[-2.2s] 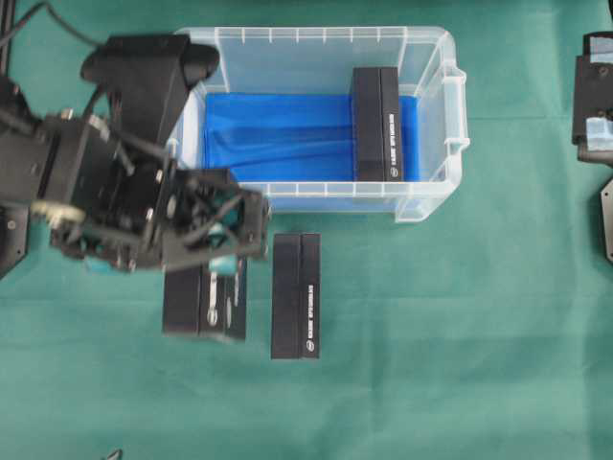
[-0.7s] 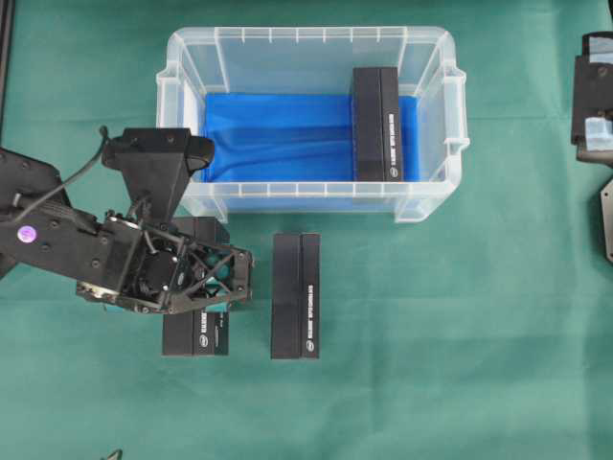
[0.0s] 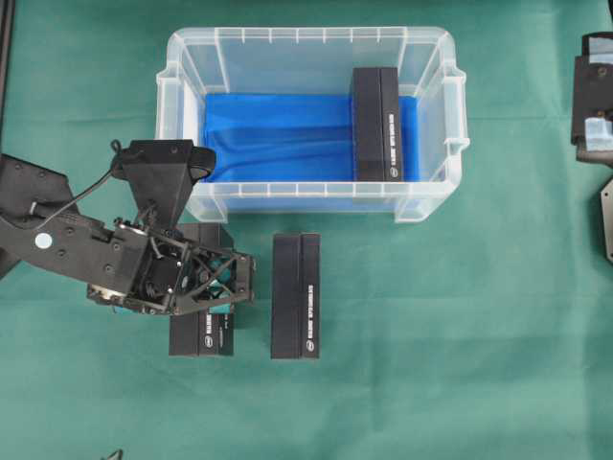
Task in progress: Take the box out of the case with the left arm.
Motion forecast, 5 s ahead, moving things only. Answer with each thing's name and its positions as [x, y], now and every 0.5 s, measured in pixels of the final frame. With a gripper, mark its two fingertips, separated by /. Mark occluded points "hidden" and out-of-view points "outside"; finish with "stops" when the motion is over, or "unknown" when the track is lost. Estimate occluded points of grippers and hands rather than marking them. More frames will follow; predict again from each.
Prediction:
black box with blue side print: [201, 289] [204, 293] [207, 297] [212, 301] stops
robot's left gripper: [175, 287]/[218, 288] [178, 291]/[219, 292] [183, 298]/[225, 298] [175, 299]/[241, 300] [178, 299]/[245, 299] [154, 285]/[227, 286] [95, 274]/[166, 280] [35, 259]/[105, 266] [33, 204]/[102, 208] [24, 116]/[94, 120] [22, 107]/[92, 111]

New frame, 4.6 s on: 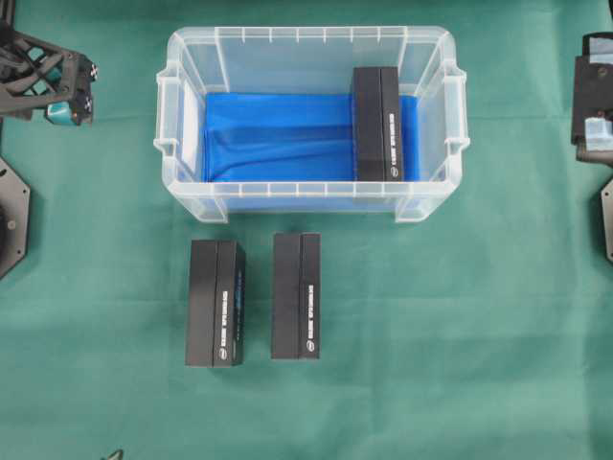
robot's left gripper: [22, 108]/[92, 112] [22, 107]/[92, 111] [36, 107]/[105, 109] [165, 79]/[237, 84] [290, 86]/[363, 95] [340, 102]/[413, 113] [350, 108]/[423, 116] [357, 110]/[430, 117] stops
robot's right gripper: [610, 164]/[610, 161] [610, 164]/[610, 161] [610, 164]/[610, 161] [610, 164]/[610, 161] [610, 166]/[610, 163] [602, 168]/[603, 165] stops

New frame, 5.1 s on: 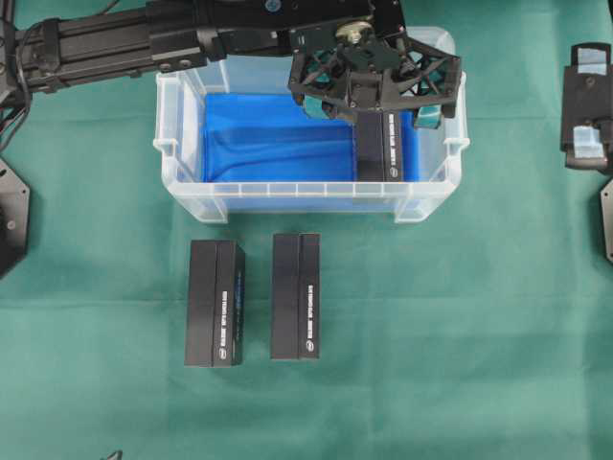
black box with white lettering: [376, 129] [376, 129] [376, 129] [375, 129] [374, 129] [374, 129] [371, 118] [377, 102] [382, 85] stops
robot's left gripper: [355, 113]/[427, 120] [351, 116]/[419, 121] [352, 119]/[417, 123] [347, 129]/[410, 134] [359, 131]/[401, 132] [360, 134]/[402, 135] [356, 115]/[401, 114] [363, 78]/[414, 75] [361, 62]/[415, 58] stops

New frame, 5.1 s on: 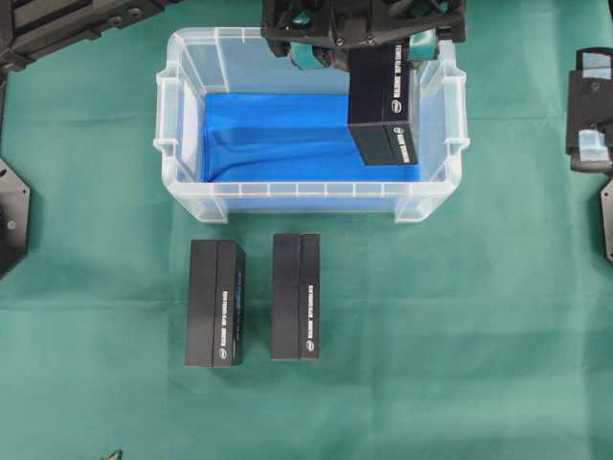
black box with white lettering: [382, 80] [388, 114] [385, 172] [379, 236] [373, 288] [368, 288] [362, 288] [362, 291] [377, 296] stops
robot's left gripper: [360, 60]/[414, 56] [362, 73]/[416, 70] [369, 207]/[426, 208] [363, 263]/[420, 266] [352, 284]/[403, 289] [347, 289]/[391, 293] [348, 286]/[390, 290] [347, 288]/[388, 291] [337, 289]/[400, 294] [337, 289]/[400, 294] [344, 268]/[417, 274]

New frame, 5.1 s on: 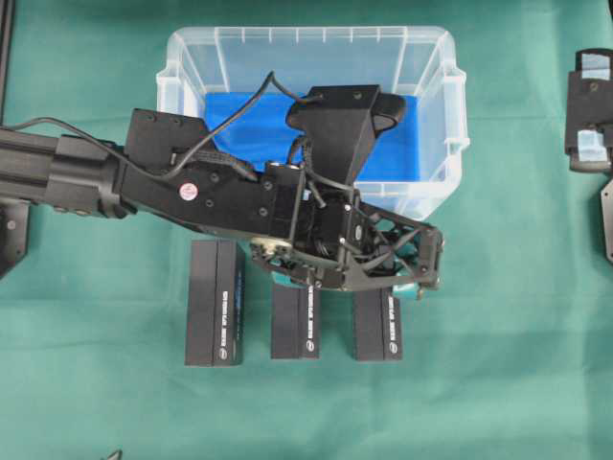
robot's left gripper: [343, 267]/[416, 274] [302, 278]/[374, 289] [139, 297]/[207, 305] outside/[60, 319] outside/[55, 290] outside/[56, 160] outside/[52, 102] outside/[55, 100] stops
robot's right gripper: [604, 172]/[605, 169] [605, 172]/[605, 169] [605, 173]/[605, 170] [598, 174]/[598, 171] [583, 176]/[584, 173] stops

